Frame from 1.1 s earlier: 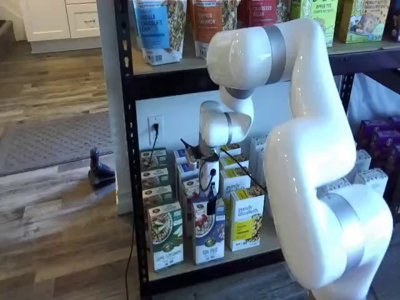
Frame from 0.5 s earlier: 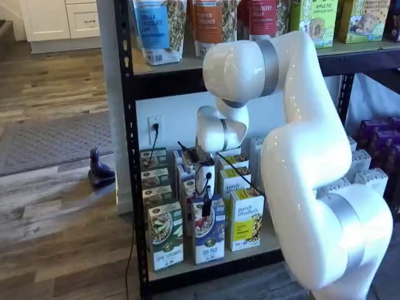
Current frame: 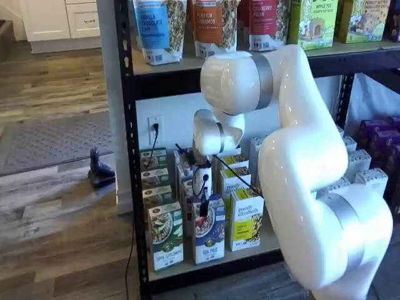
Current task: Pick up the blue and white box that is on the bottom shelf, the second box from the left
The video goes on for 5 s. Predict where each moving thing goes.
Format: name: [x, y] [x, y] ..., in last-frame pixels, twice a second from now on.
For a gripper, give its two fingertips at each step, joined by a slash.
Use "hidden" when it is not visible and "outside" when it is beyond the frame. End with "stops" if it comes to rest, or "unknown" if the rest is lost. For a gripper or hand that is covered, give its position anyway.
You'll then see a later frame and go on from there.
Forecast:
robot gripper: [203, 217]/[201, 202] [206, 218]/[202, 204] [209, 222]/[205, 207] [211, 225]/[206, 210] [211, 228]/[206, 213] [210, 229]/[206, 216] [209, 229]/[206, 220] [211, 229]/[208, 220] [212, 228]/[209, 219] [211, 225]/[209, 216] [211, 223]/[208, 214]

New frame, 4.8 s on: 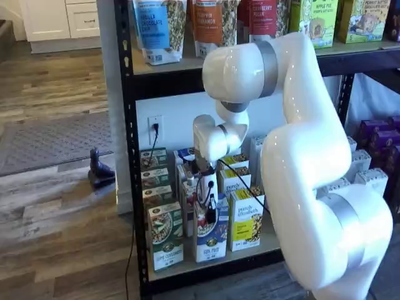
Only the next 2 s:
blue and white cereal box: [211, 228] [211, 228] [212, 228] [216, 225] [220, 223]
robot gripper: [211, 223]/[208, 214] [211, 223]/[209, 214] [212, 223]/[210, 214] [217, 220]/[214, 211] [221, 217]/[218, 208]

